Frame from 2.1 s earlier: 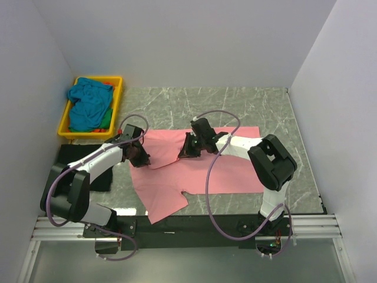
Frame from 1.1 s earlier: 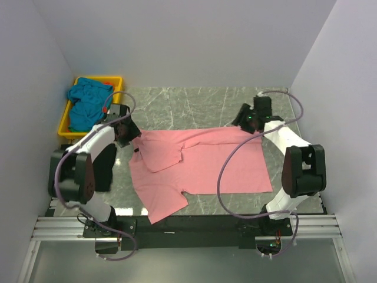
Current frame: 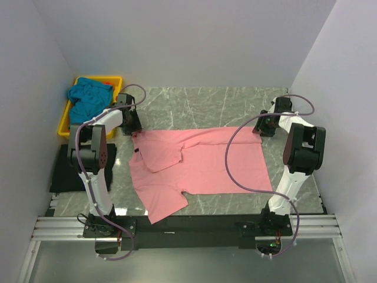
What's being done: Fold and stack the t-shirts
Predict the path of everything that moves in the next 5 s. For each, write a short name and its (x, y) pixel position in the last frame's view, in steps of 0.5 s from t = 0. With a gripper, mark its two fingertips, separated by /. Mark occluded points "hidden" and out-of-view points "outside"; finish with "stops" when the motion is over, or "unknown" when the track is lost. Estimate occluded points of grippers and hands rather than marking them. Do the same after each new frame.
robot's left gripper: (133, 134)/(140, 132) (133, 134)/(137, 133) (132, 133)/(135, 132) (128, 129)/(139, 125) (120, 120)/(134, 113) (118, 148)/(132, 140) stops
robot's right gripper: (253, 131)/(260, 134) (256, 131)/(256, 131) (259, 130)/(259, 130) (259, 125)/(264, 128) (261, 133)/(266, 137) (261, 134)/(264, 138) (261, 135)/(263, 138) (262, 136)/(262, 136) (263, 138)/(263, 138) (265, 139)/(265, 139) (252, 132)/(255, 133)

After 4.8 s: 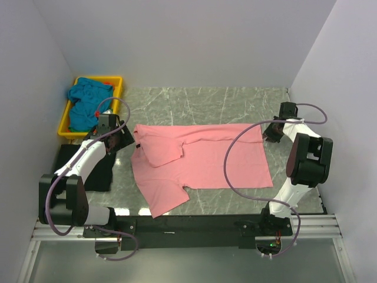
robot's right gripper: (263, 137)/(265, 139) (217, 129)/(220, 129) (200, 137)/(203, 135) (198, 138)/(201, 137) (200, 140)/(200, 140) (201, 140)/(202, 139) (200, 140)/(203, 137) (200, 140)/(202, 138) (200, 141)/(201, 140) stops

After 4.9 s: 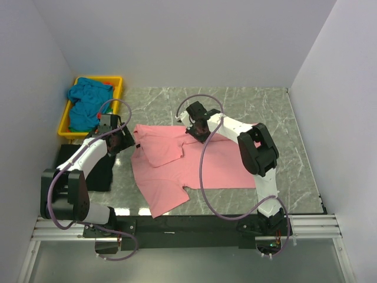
pink t-shirt: (196, 162) (196, 162) (196, 162) (196, 162) (196, 162) (196, 162) (196, 162) (193, 157) (191, 154) stops
robot's left gripper: (120, 151)/(133, 144) (120, 151)/(133, 144) (120, 151)/(134, 144) (120, 151)/(134, 144) (120, 151)/(134, 144) (133, 126)/(141, 122) (143, 131)/(147, 129) (140, 125)/(145, 122) (137, 122)/(147, 116) (130, 121)/(144, 114) (126, 169)/(137, 163)
robot's right gripper: (201, 141)/(201, 141) (202, 142)/(202, 142) (201, 145)/(204, 142) (233, 134)/(239, 136) (232, 132)/(236, 136) (246, 128)/(250, 131) (249, 131)/(251, 134) (249, 126)/(251, 128) (251, 118)/(255, 121) (246, 123)/(256, 129) (243, 164)/(253, 168)

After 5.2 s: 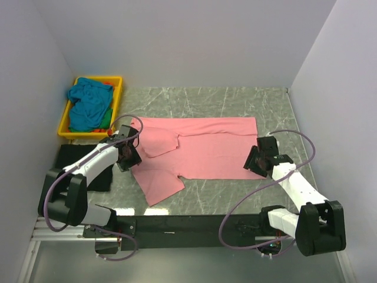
pink t-shirt: (191, 153) (191, 153) (191, 153) (191, 153) (191, 153) (190, 154) (189, 151) (187, 144) (187, 143) stops
robot's left gripper: (129, 169)/(137, 164) (128, 172)/(136, 168) (133, 171)/(133, 171) (133, 172)/(133, 172) (133, 172)/(133, 172) (131, 172)/(131, 172) (133, 161)/(133, 161) (129, 152)/(129, 152) (129, 150)/(129, 150) (130, 148)/(130, 148) (130, 143)/(130, 143)
robot's right gripper: (246, 167)/(255, 171) (251, 165)/(260, 170) (258, 166)/(266, 172) (259, 174)/(266, 180) (261, 177)/(266, 180) (265, 176)/(265, 176) (268, 161)/(268, 161) (265, 150)/(265, 150) (262, 142)/(262, 142) (259, 143)/(259, 143) (259, 143)/(259, 143)

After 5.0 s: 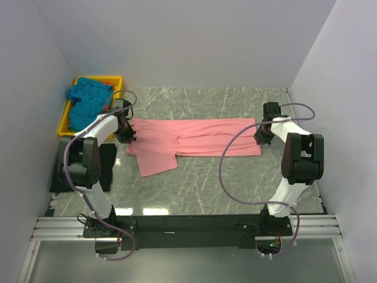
robot's left gripper: (130, 142)/(130, 142) (129, 144)/(131, 143) (119, 141)/(132, 132) (137, 170)/(146, 166) (148, 170)/(149, 170) (154, 140)/(154, 140) (151, 122)/(151, 122) (154, 117)/(154, 117) (150, 119)/(155, 116) (130, 137)/(143, 128) (124, 154)/(133, 147)
robot's right gripper: (259, 143)/(259, 143) (258, 144)/(259, 144) (250, 127)/(259, 132) (235, 143)/(245, 147) (237, 145)/(248, 149) (236, 150)/(247, 154) (235, 150)/(245, 154) (224, 153)/(232, 154) (214, 153)/(221, 154) (205, 152)/(212, 152) (200, 153)/(206, 153)

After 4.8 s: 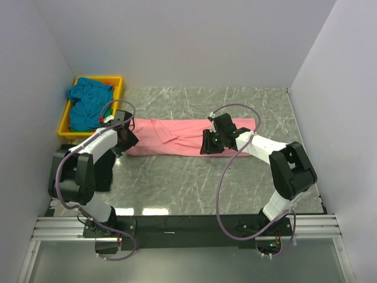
robot's left gripper: (123, 154)/(133, 145) (125, 154)/(129, 150) (123, 155)/(127, 152) (121, 157)/(126, 154) (116, 160)/(123, 155) (110, 154)/(126, 144) (111, 148)/(129, 139) (113, 149)/(131, 141) (114, 149)/(132, 141) (114, 149)/(132, 141) (115, 154)/(132, 145)
robot's right gripper: (201, 153)/(206, 153) (201, 155)/(206, 155) (206, 152)/(210, 153) (208, 152)/(211, 153) (216, 154)/(219, 155) (207, 155)/(211, 155) (198, 149)/(205, 147) (201, 150)/(205, 147) (203, 142)/(203, 142) (204, 132)/(205, 131) (232, 134)/(240, 135)

